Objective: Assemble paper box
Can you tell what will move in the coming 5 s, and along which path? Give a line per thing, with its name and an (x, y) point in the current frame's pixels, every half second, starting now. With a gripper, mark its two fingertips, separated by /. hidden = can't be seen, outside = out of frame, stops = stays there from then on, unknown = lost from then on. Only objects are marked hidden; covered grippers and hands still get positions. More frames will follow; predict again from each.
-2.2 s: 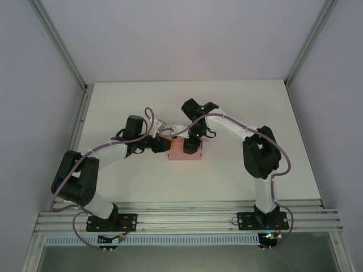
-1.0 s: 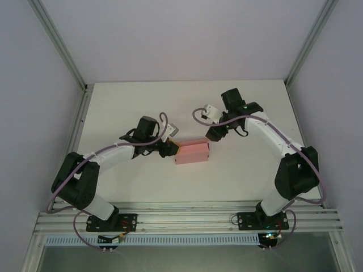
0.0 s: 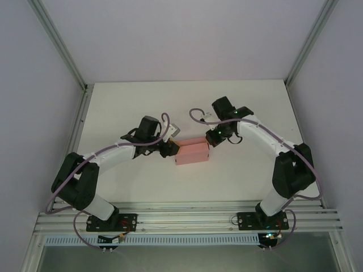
pink paper box: (192, 151) (190, 153) (189, 154) (188, 156) (186, 158) (186, 157) (186, 156) (185, 156) (186, 156) (185, 158) (184, 159)
robot's left gripper: (178, 144)/(181, 147) (179, 144)/(181, 147) (178, 144)/(181, 147) (173, 139)/(184, 150) (162, 140)/(173, 147) (166, 147)/(169, 148) (169, 146)/(169, 146) (170, 145)/(170, 145) (171, 146)/(171, 146) (171, 151)/(172, 151) (169, 155)/(178, 157)
robot's right gripper: (209, 139)/(209, 139) (208, 143)/(208, 143) (207, 144)/(208, 144) (203, 145)/(203, 145) (203, 146)/(203, 146) (203, 146)/(203, 146) (203, 146)/(203, 146) (202, 147)/(203, 147) (203, 147)/(203, 147) (204, 148)/(204, 148) (202, 150)/(202, 150)

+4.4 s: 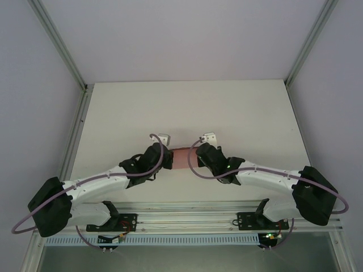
robot's left gripper: (171, 151)/(171, 151) (169, 154)/(174, 155) (158, 156)/(177, 154) (162, 157)/(172, 149) (166, 153)/(172, 148) (166, 152)/(172, 149) (168, 153)/(175, 150) (166, 156)/(177, 151) (162, 153)/(170, 148) (167, 152)/(167, 152) (166, 155)/(168, 154)
robot's right gripper: (203, 148)/(204, 148) (203, 150)/(203, 149) (200, 151)/(200, 151) (198, 150)/(198, 150) (190, 156)/(200, 153) (194, 146)/(210, 144) (199, 149)/(207, 152) stops

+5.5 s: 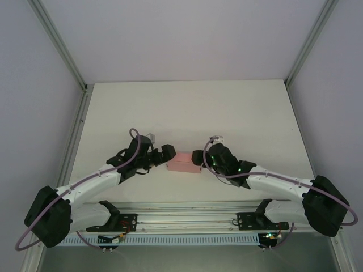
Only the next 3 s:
pink paper box: (184, 162) (183, 161) (184, 155) (185, 149) stops
robot's left gripper: (159, 156)/(174, 151) (126, 141)/(146, 135) (114, 150)/(134, 143) (107, 151)/(128, 143) (106, 150)/(127, 142) (99, 144)/(118, 136) (111, 137)/(130, 134)
robot's right gripper: (195, 152)/(209, 153) (181, 167)/(188, 147) (185, 165)/(186, 154) (187, 143)/(186, 134) (185, 156)/(185, 135) (233, 129)/(254, 127) (244, 131)/(263, 133)

